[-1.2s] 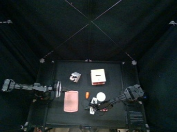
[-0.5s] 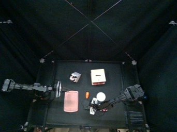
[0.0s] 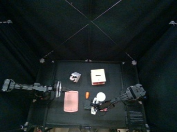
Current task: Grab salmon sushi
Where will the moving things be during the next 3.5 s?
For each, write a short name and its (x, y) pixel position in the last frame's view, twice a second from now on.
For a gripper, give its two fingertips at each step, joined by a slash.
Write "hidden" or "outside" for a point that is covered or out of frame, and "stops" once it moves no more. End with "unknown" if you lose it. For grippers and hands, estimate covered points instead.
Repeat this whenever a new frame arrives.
robot's right gripper: (89, 110)/(91, 103) (92, 110)/(93, 103) (96, 111)/(97, 105) (100, 113)/(101, 107) (102, 113)/(103, 106) stops

